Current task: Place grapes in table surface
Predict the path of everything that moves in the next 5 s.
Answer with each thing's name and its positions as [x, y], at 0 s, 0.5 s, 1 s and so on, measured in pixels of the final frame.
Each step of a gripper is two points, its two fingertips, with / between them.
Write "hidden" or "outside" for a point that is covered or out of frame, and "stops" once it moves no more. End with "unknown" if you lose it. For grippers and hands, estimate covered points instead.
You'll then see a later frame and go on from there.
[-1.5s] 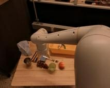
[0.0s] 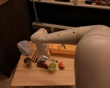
bunch of dark grapes: [42, 65] [42, 65] [42, 65] [42, 65] [42, 65] [42, 65] [42, 65] [43, 65] [42, 64] [42, 60] [45, 53]
robot gripper: [38, 60]/[48, 57] [38, 59]/[48, 57] [38, 57]/[47, 56] [39, 57]/[47, 56] [38, 63]/[46, 60] [39, 66]/[46, 62] [40, 69]/[46, 63] [41, 69]/[46, 64] [42, 65]/[44, 62] [42, 59]/[44, 58] [44, 51]/[47, 51]

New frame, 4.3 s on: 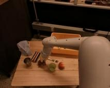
bunch of dark grapes: [42, 63] [43, 54] [52, 53] [64, 55] [71, 64] [72, 72] [68, 73] [69, 74] stops
robot gripper: [42, 62]/[44, 61] [42, 53]/[44, 53] [51, 52]/[54, 52] [64, 54]/[66, 54] [71, 63]/[74, 63] [72, 71]/[75, 72] [68, 72]/[71, 73] stops

